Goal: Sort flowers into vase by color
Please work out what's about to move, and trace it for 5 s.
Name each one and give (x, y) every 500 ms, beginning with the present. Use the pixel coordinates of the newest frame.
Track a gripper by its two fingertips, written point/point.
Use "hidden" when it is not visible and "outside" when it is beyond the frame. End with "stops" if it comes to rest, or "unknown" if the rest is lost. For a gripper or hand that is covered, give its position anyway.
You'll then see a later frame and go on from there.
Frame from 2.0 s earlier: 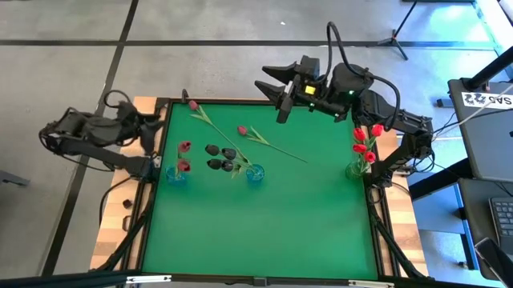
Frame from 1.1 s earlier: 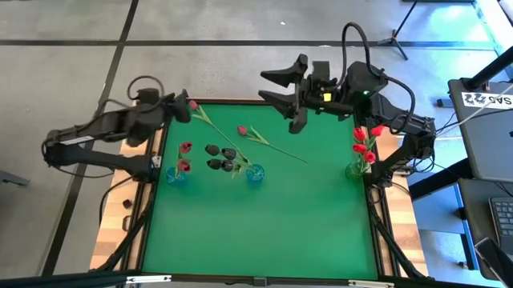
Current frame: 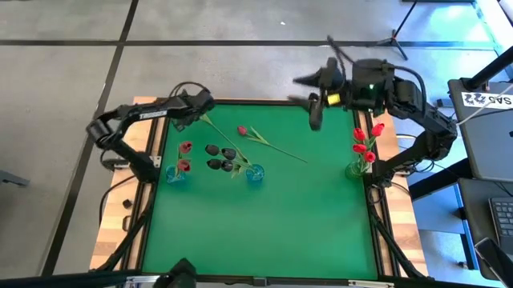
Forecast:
pink tulip with green stem: (217, 130) (217, 130) (217, 130) (217, 127) (206, 99) (179, 93) (151, 112) (146, 133) (148, 139) (151, 141) (155, 143)
robot's left gripper: (193, 114)/(199, 110) (192, 118)/(198, 113) (197, 115)/(202, 111) (199, 114)/(200, 113) (203, 80)/(203, 80) (168, 66)/(168, 66) (143, 98)/(143, 98) (139, 122)/(139, 122) (150, 120)/(150, 120) (146, 127)/(146, 127) (152, 133)/(152, 133)
robot's right gripper: (288, 99)/(293, 84) (293, 87)/(301, 73) (294, 79)/(302, 66) (304, 65)/(315, 53) (327, 61)/(338, 47) (314, 70)/(321, 55) (305, 55)/(312, 39) (282, 62)/(286, 44) (278, 70)/(282, 51) (279, 62)/(285, 44) (279, 60)/(286, 42)

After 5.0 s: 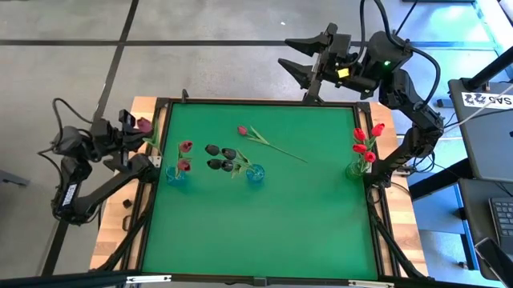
pink tulip with green stem: (155, 143) (160, 151) (165, 153) (166, 151) (164, 149) stops
robot's left gripper: (152, 133)/(152, 133) (163, 140)/(163, 143) (161, 143)/(162, 149) (158, 142)/(161, 149) (143, 142)/(144, 149) (129, 128)/(127, 135) (129, 127)/(128, 134) (129, 126)/(129, 132) (129, 125)/(130, 131) (128, 121)/(130, 125) (128, 120)/(131, 122)
robot's right gripper: (279, 60)/(286, 42) (279, 62)/(285, 44) (262, 77)/(268, 61) (257, 90)/(267, 71) (262, 98)/(272, 82) (252, 113)/(262, 100) (263, 121)/(272, 107) (270, 118)/(278, 103) (267, 107)/(276, 91) (285, 119)/(294, 109) (291, 107)/(299, 104)

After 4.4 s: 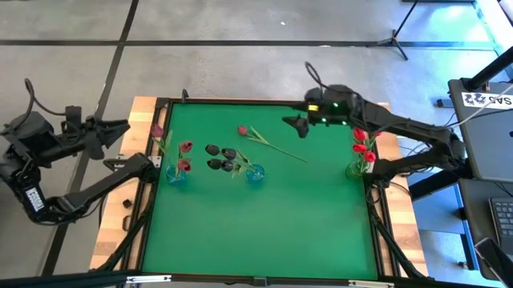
robot's left gripper: (129, 122)/(131, 127) (127, 119)/(130, 122) (130, 120)/(133, 123) (133, 119)/(137, 122) (126, 111)/(133, 115) (135, 94)/(140, 98) (130, 91)/(133, 94) (136, 96)/(137, 97) stops
robot's right gripper: (281, 117)/(289, 106) (289, 105)/(298, 101) (287, 120)/(293, 114) (283, 124)/(289, 111) (283, 133)/(292, 114) (291, 164)/(299, 144) (293, 191)/(297, 172) (286, 200)/(292, 183) (281, 175)/(287, 166) (286, 159)/(292, 152) (297, 163)/(302, 157)

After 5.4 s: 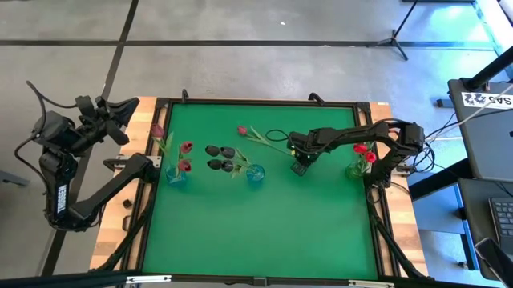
pink tulip with green stem: (269, 144) (271, 145) (285, 166) (304, 193) (322, 219) (325, 225) (325, 225) (310, 201) (286, 161) (255, 109) (248, 99)
robot's left gripper: (139, 99)/(139, 100) (139, 99)/(139, 100) (139, 100)/(139, 100) (139, 100)/(139, 100) (140, 101)/(140, 102) (143, 106)/(143, 107) (134, 104)/(133, 110) (130, 93)/(127, 101) (132, 69)/(128, 81) (199, 68)/(194, 78) (246, 94)/(242, 104)
robot's right gripper: (303, 163)/(305, 161) (304, 161)/(304, 160) (319, 185)/(319, 185) (369, 227)/(369, 227) (361, 252)/(365, 245) (320, 222)/(326, 213) (316, 218)/(317, 217) (306, 217)/(307, 217) (272, 162)/(272, 162) (250, 109)/(250, 109) (244, 101)/(244, 101)

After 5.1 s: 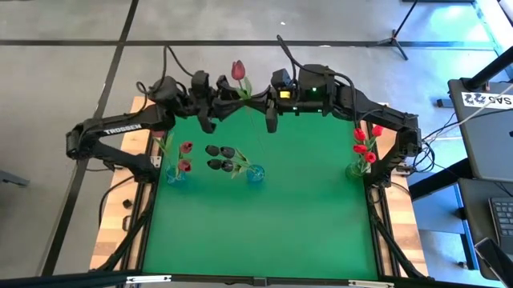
pink tulip with green stem: (248, 99) (229, 90) (211, 93) (192, 113) (173, 134) (169, 142) (168, 148) (173, 157) (176, 161) stops
robot's left gripper: (248, 95)/(244, 104) (248, 94)/(248, 94) (186, 67)/(186, 67) (159, 96)/(159, 96) (175, 130)/(175, 130) (160, 132)/(160, 132) (166, 141)/(166, 141) (164, 140)/(163, 146) (143, 125)/(140, 132) (115, 101)/(112, 108) (140, 119)/(138, 128)
robot's right gripper: (245, 100)/(245, 100) (244, 103)/(246, 99) (273, 96)/(276, 84) (286, 101)/(291, 88) (287, 101)/(293, 90) (289, 93)/(297, 84) (291, 89)/(299, 80) (291, 94)/(298, 85) (295, 120)/(298, 108) (286, 113)/(291, 100) (341, 104)/(342, 99)

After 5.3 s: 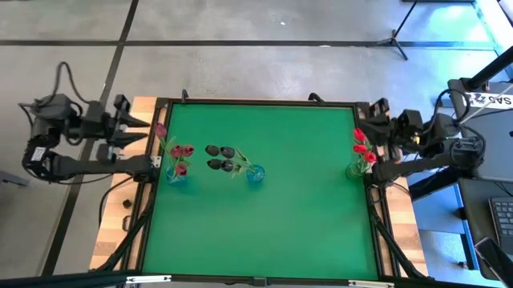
robot's left gripper: (150, 127)/(148, 135) (155, 138)/(153, 146) (151, 146)/(148, 154) (147, 150)/(143, 159) (153, 145)/(150, 154) (164, 150)/(160, 158) (169, 152)/(165, 160) (126, 141)/(124, 150) (141, 169)/(137, 177) (137, 201)/(129, 204) (134, 210)/(126, 212)
robot's right gripper: (354, 120)/(354, 119) (363, 150)/(363, 149) (363, 153)/(363, 153) (362, 151)/(362, 150) (365, 145)/(365, 145) (364, 147)/(364, 147) (362, 146)/(362, 146) (362, 142)/(362, 142) (364, 138)/(364, 138) (367, 136)/(366, 136) (372, 142)/(372, 142)

